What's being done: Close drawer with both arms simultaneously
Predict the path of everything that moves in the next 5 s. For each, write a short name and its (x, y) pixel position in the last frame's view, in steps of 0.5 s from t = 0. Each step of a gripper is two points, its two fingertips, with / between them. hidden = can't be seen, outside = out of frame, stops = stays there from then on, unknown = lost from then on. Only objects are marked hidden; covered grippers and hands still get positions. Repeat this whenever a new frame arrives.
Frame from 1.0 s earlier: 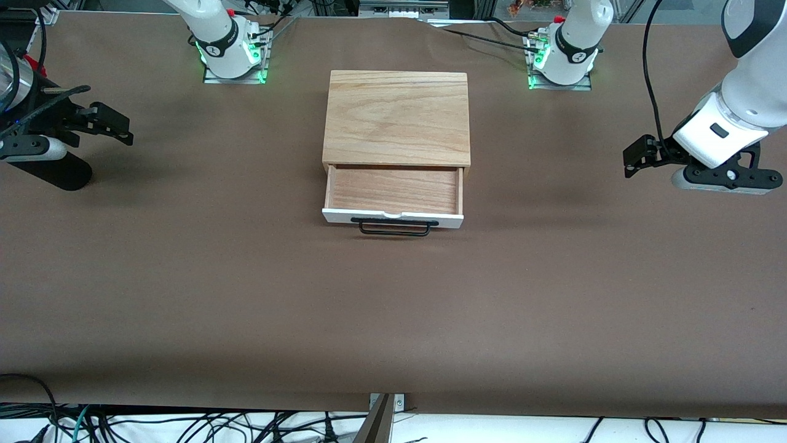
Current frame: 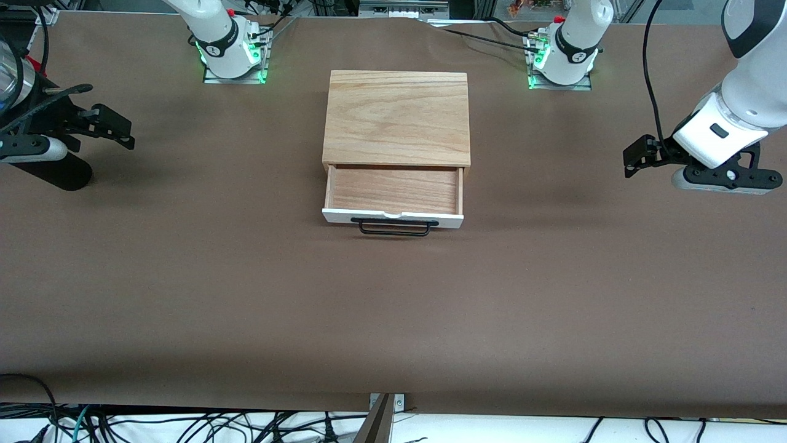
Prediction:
robot's left gripper: (626, 173)/(676, 177) (627, 173)/(676, 177) (627, 173)/(676, 177) (627, 173)/(676, 177) (626, 173)/(676, 177) (626, 173)/(675, 177) (609, 173)/(655, 179) (578, 190)/(620, 196) (529, 219)/(569, 223) (490, 247)/(526, 250) (444, 245)/(477, 248)
robot's right gripper: (81, 147)/(130, 145) (80, 148)/(130, 146) (80, 148)/(129, 146) (80, 148)/(129, 146) (80, 148)/(130, 146) (81, 148)/(131, 146) (83, 150)/(132, 148) (83, 152)/(132, 150) (122, 176)/(167, 173) (235, 211)/(270, 204) (290, 234)/(319, 229)

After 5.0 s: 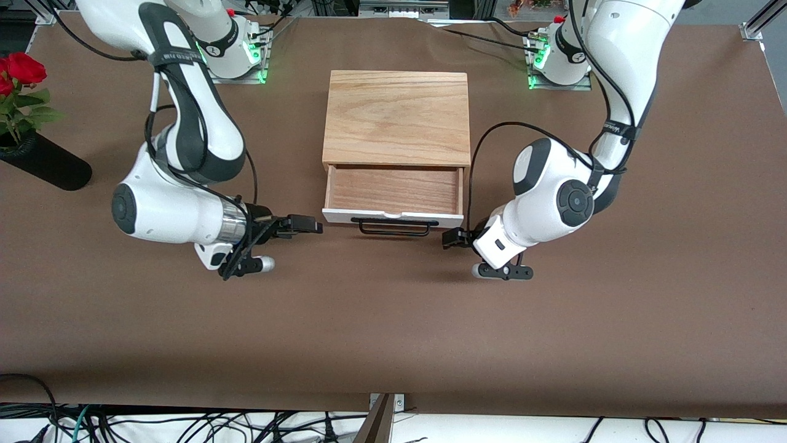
white-fronted wooden drawer: (395, 177) (395, 177) (395, 176) (395, 164) (396, 149) (396, 136) stops
robot's left gripper: (443, 245)/(476, 248) (439, 235)/(471, 236) (440, 225)/(472, 226) (443, 209)/(475, 210) (445, 192)/(477, 193) (449, 178)/(481, 179) (450, 178)/(482, 179) (454, 192)/(486, 193) (508, 221)/(541, 218) (550, 198)/(592, 198) (624, 168)/(671, 163)
robot's right gripper: (291, 234)/(320, 229) (321, 233)/(350, 228) (322, 227)/(350, 221) (323, 214)/(351, 207) (321, 198)/(348, 191) (316, 182)/(342, 175) (315, 180)/(341, 173) (277, 210)/(307, 200) (209, 235)/(247, 223) (113, 197)/(160, 188) (71, 149)/(119, 142)

